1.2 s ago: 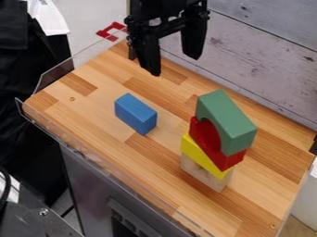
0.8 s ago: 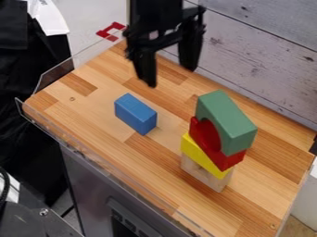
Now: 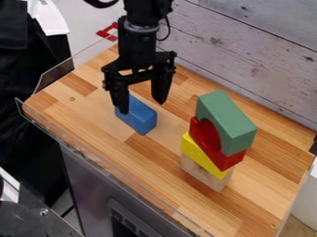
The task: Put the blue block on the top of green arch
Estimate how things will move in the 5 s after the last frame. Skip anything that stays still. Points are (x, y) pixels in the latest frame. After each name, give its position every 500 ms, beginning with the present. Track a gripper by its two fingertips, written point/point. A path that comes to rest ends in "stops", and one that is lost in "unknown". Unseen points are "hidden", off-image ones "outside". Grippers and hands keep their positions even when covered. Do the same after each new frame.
blue rectangular block: (136, 113) (136, 113) (132, 117) (139, 103) (166, 34) (224, 13) (255, 15) (246, 50) (243, 71) (236, 87) (233, 93)
black robot gripper: (122, 111)/(159, 102) (120, 115)/(154, 103) (121, 124)/(146, 111) (130, 112)/(153, 100) (154, 44)/(182, 33) (210, 18)/(240, 12) (239, 20)/(274, 13) (231, 59)/(271, 44) (228, 81)/(267, 67) (222, 96)/(259, 84) (220, 103)/(256, 91)

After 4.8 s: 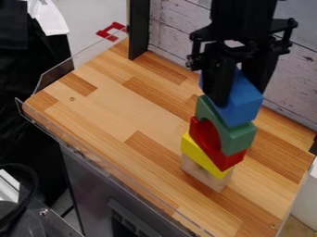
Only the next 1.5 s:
blue rectangular block: (231, 94) (236, 94) (237, 101) (238, 100)
black robot gripper: (218, 104)/(254, 92) (223, 102)/(260, 91) (224, 104)/(267, 94) (220, 106)/(270, 94)

